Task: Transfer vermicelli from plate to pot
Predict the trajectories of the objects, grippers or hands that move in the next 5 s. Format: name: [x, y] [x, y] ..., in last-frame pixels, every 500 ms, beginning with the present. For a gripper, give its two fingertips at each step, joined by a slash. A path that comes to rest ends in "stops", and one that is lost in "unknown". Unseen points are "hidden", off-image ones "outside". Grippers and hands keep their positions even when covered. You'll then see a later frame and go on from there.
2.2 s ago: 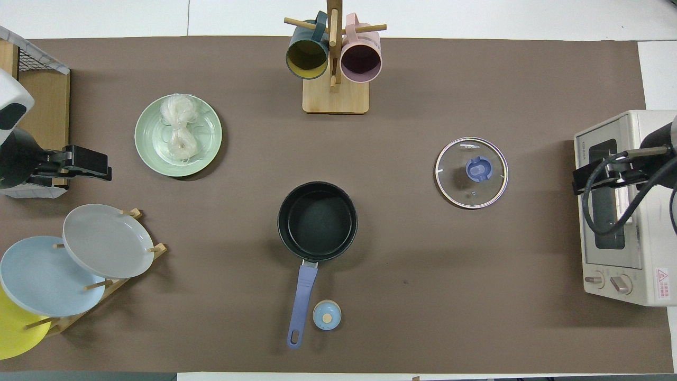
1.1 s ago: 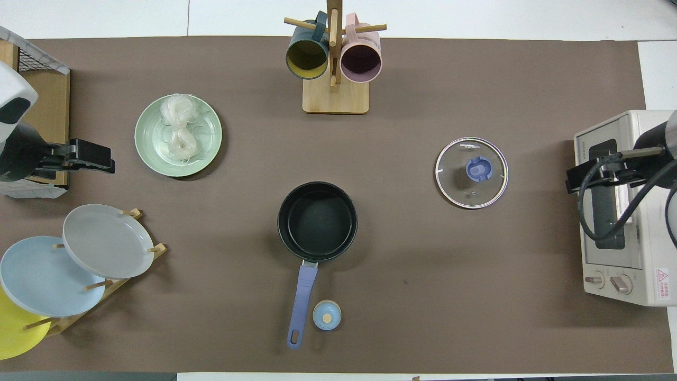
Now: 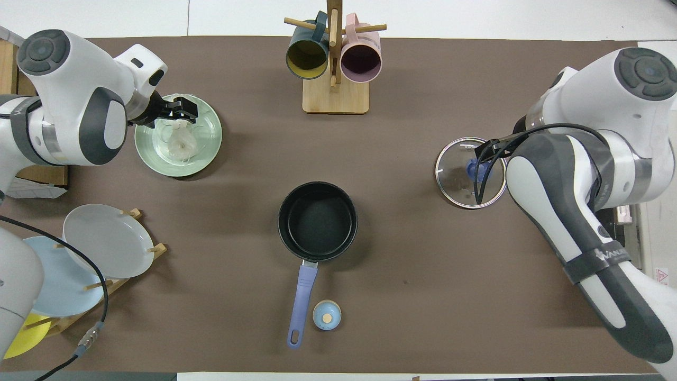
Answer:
white vermicelli bundle: [180, 128] [180, 128] [178, 127] [170, 124] [216, 181] [302, 242] [317, 237] [321, 228] [321, 223] stops
glass lid with blue knob: [472, 173] [472, 173] [472, 173] [472, 173] [470, 174] [470, 173] [473, 169] [477, 164] [475, 163] [451, 174] [379, 199]
robot's left gripper: [190, 117]/[152, 121] [196, 123]/[159, 126] [187, 127]/[173, 128] [173, 121]/[161, 122] [222, 174]/[206, 178] [311, 242]/[298, 245] [322, 233]/[310, 236] [328, 219]/[317, 222] [328, 217]/[317, 219] [279, 179]/[234, 189] [118, 171]/[63, 176]
robot's right gripper: [523, 148]/[482, 158] [508, 159]/[471, 170] [494, 160]/[460, 172] [487, 161]/[453, 174] [484, 163]/[461, 173] [484, 163]/[461, 173] [487, 158]/[464, 168] [492, 150]/[468, 162] [490, 149]/[463, 161] [482, 153]/[454, 164] [392, 185]/[360, 191]

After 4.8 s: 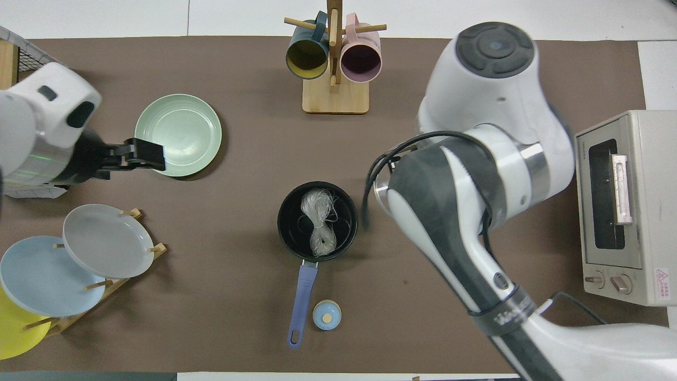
glass lid with blue knob: [417, 189] [324, 213] [316, 219] stops
robot's left gripper: [158, 162]/[105, 171] [118, 176]/[64, 180] [113, 175]/[57, 179] [118, 175]/[62, 179] [119, 177]/[63, 180] [120, 177]/[64, 180] [119, 177]/[63, 180] [118, 176]/[62, 180] [118, 177]/[62, 180] [110, 176]/[52, 180] [109, 176]/[52, 180]
robot's right gripper: [436, 171]/[405, 179] [345, 202]/[313, 205] [325, 213]/[296, 216] [329, 216]/[300, 219] [330, 216]/[301, 219] [334, 207]/[296, 210] [411, 169]/[362, 167] [551, 170]/[491, 171] [609, 175]/[551, 181] [629, 175]/[569, 183] [645, 176]/[584, 181]

